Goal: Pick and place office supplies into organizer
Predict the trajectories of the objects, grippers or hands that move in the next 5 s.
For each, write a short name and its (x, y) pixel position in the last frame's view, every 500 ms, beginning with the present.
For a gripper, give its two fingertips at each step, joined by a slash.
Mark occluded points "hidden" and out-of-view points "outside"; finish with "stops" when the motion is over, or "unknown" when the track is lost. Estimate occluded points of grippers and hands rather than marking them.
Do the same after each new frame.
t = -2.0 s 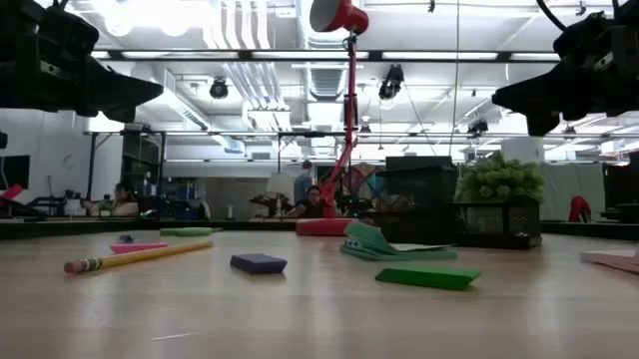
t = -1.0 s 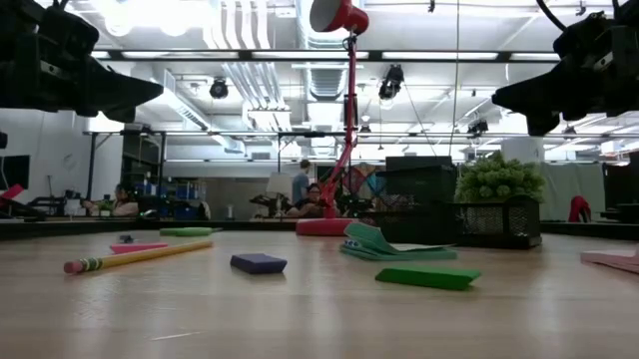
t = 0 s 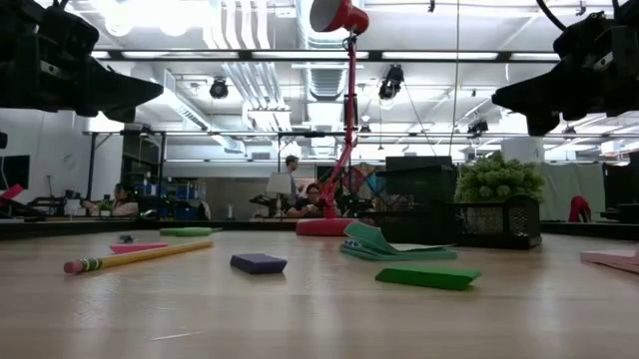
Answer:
robot's left gripper: (158, 95)/(158, 95) (158, 95)/(158, 94) (158, 95)/(158, 95) (158, 95)/(158, 94) (158, 95)/(158, 94) (158, 95)/(158, 94) (158, 95)/(158, 95) (158, 95)/(158, 95) (158, 95)/(158, 94) (158, 95)/(158, 94) (160, 77)/(160, 77)
robot's right gripper: (495, 96)/(492, 99) (495, 96)/(492, 99) (495, 96)/(492, 99) (495, 96)/(492, 99) (495, 96)/(492, 99) (495, 96)/(492, 99) (495, 96)/(492, 99) (495, 96)/(492, 99) (495, 96)/(492, 99) (495, 96)/(492, 99) (495, 67)/(492, 71)

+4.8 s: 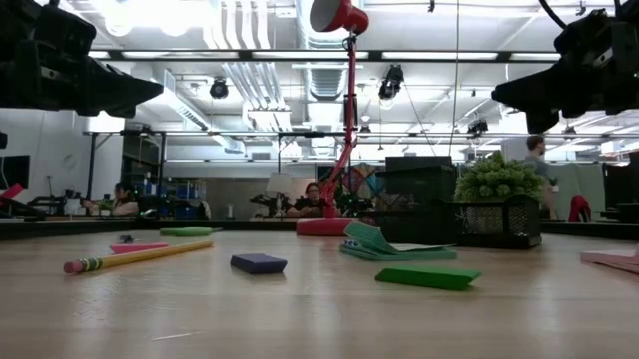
robot's left gripper: (158, 94)/(158, 94) (159, 43)/(158, 43) (169, 22)/(160, 14) outside outside outside stops
robot's right gripper: (495, 91)/(492, 94) (498, 49)/(495, 53) outside/(507, 7) outside outside outside outside/(619, 39) outside outside outside outside

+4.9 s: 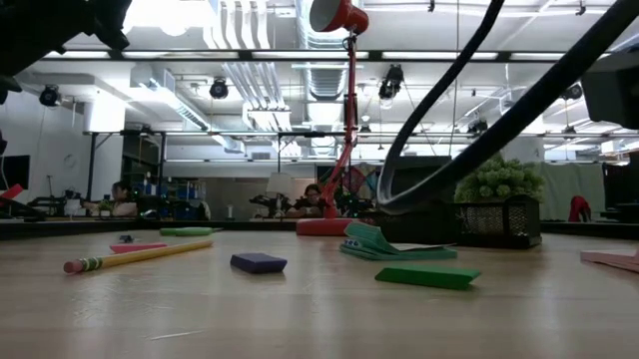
pink sticky note pad: (621, 260) (620, 255) (609, 238) (592, 213) (552, 171) (487, 131) (453, 131) (461, 152) (473, 172) (477, 189) (481, 201)
robot's right gripper: outside outside outside outside (572, 155)/(572, 155) (495, 109)/(495, 109) (466, 121)/(466, 121) (469, 147)/(469, 147) (489, 163)/(489, 163) (487, 183)/(487, 183) (497, 206)/(497, 206)

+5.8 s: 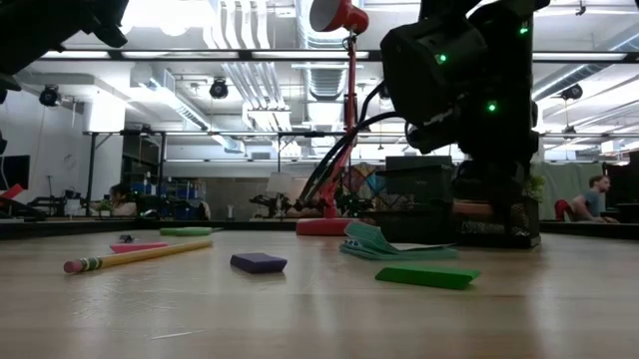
pink sticky note pad: (486, 212) (486, 221) (486, 230) stops
robot's right gripper: (497, 212)/(497, 212) (493, 213)/(496, 207) (480, 207)/(484, 198) (448, 178)/(453, 173) (411, 170)/(421, 171) (373, 173)/(397, 178) (358, 211)/(389, 213) (358, 234)/(390, 232) (366, 241)/(397, 237) (379, 245)/(396, 243) (395, 249)/(395, 249)

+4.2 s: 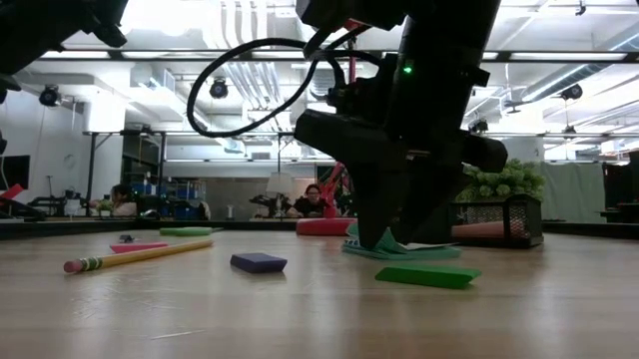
teal sticky note pad: (396, 246) (396, 245) (399, 244) (406, 224) (416, 203) (428, 192) (439, 187) (439, 166) (437, 146) (453, 158) (468, 154)
robot's right gripper: (370, 243)/(399, 240) (385, 245)/(391, 244) (401, 247)/(401, 247) (408, 196)/(408, 196) (419, 150)/(419, 150) (422, 145)/(422, 145) (431, 143)/(431, 143) (429, 107)/(429, 107) (422, 100)/(422, 100) (444, 119)/(444, 119) (452, 102)/(452, 102)

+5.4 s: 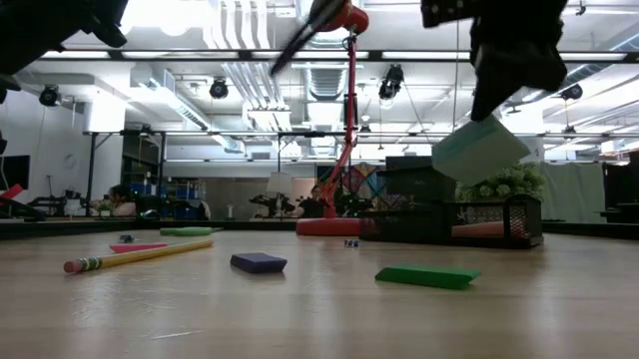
teal sticky note pad: (480, 151) (493, 174) (493, 195) (489, 214) stops
robot's right gripper: (477, 119)/(477, 119) (491, 145)/(491, 145) (486, 158)/(486, 158) (484, 165)/(484, 165) (471, 152)/(471, 151) (429, 136)/(439, 135) (390, 122)/(409, 137) (415, 195)/(438, 206) (417, 247)/(437, 252) (419, 278)/(433, 274) (441, 301)/(452, 291)

